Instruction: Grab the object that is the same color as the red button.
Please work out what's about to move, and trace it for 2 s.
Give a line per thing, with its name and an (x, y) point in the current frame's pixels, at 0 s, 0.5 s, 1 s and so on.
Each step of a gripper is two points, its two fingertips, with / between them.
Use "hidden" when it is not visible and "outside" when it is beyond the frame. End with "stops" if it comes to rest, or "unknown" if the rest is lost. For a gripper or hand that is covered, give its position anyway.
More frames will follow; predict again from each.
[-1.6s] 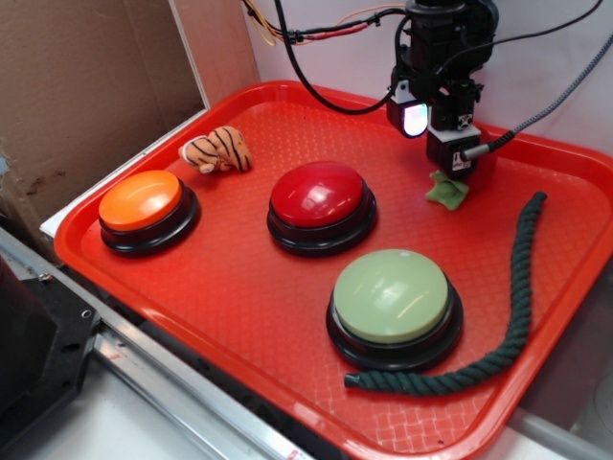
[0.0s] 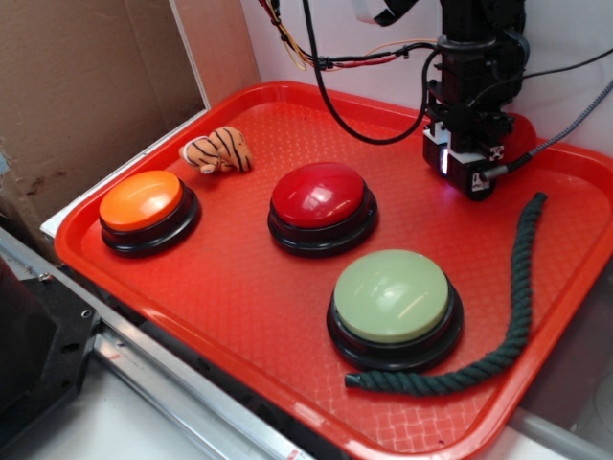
red plush strawberry with green leaves: (487, 154) (478, 144) (465, 105) (445, 26) hidden
robot's right gripper: (462, 186)/(480, 199) (465, 185)/(475, 192) (447, 112)/(462, 119) (423, 52)/(442, 60) outside

